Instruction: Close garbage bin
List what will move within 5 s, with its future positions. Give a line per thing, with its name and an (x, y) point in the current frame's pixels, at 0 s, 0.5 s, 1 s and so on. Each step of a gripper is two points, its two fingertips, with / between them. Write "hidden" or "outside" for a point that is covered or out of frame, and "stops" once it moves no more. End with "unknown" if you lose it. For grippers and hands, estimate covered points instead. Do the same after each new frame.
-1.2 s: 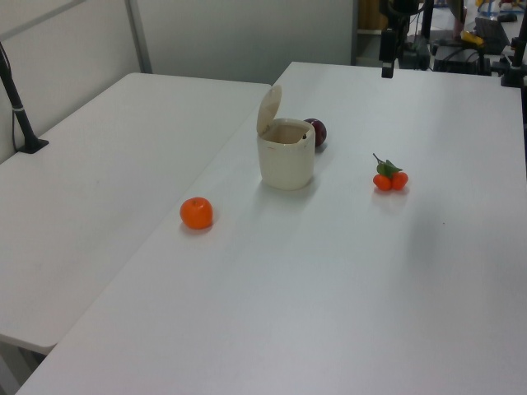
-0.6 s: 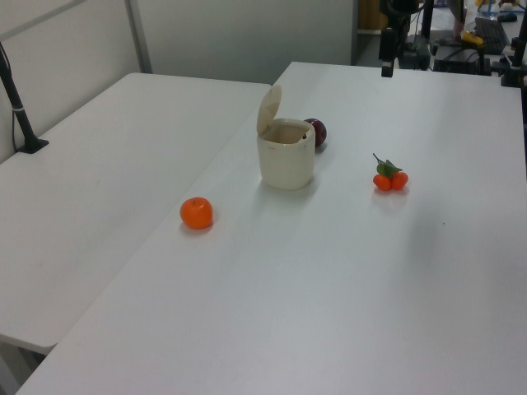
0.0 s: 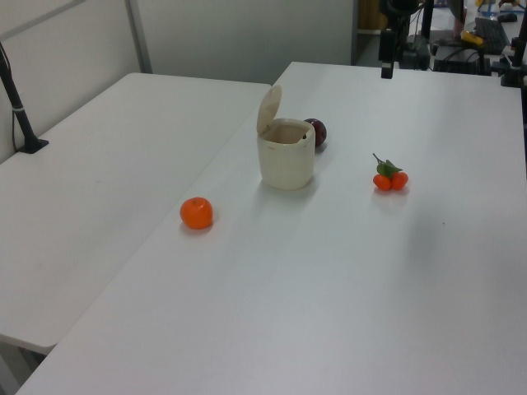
cream garbage bin lid: (269, 109) (269, 109) (269, 109) (269, 109) (269, 109) (269, 109) (270, 109) (274, 114) (280, 123) (284, 129) (286, 131)
gripper: (396, 62)/(387, 77) (391, 77)/(390, 78) (371, 79)/(371, 80) (315, 75)/(315, 75) (284, 68)/(284, 68) (269, 72)/(269, 72) (268, 77)/(268, 77) (276, 93)/(276, 93) (292, 113)/(292, 113) (295, 128)/(295, 128) (296, 132)/(296, 132)

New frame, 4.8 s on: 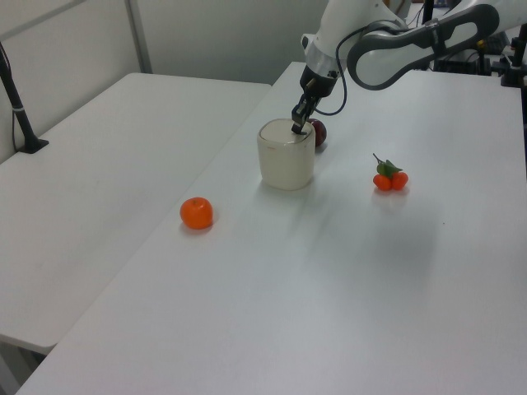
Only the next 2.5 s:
gripper: (296, 131)/(296, 131) (296, 132)/(296, 132) (295, 131)/(295, 131) (317, 108)/(316, 108) (369, 86)/(369, 86) (394, 71)/(389, 78)

